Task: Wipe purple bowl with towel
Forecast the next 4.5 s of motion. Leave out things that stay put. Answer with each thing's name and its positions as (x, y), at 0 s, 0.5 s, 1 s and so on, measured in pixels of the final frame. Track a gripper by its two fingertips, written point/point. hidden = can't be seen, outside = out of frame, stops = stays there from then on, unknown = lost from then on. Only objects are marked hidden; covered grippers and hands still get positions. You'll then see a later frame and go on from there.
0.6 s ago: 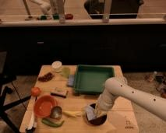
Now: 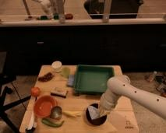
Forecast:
light blue towel: (94, 113) (92, 113) (90, 114) (93, 114) (96, 115) (94, 113) (90, 116) (91, 120) (95, 119) (95, 115)
robot's right gripper: (100, 115)/(99, 113) (98, 111)/(97, 109) (93, 115)/(92, 113) (98, 119)/(97, 118) (102, 117)/(101, 115) (99, 113)/(98, 111) (92, 114)/(91, 112) (95, 119)/(94, 118) (101, 118)/(99, 117) (99, 113)/(98, 111)

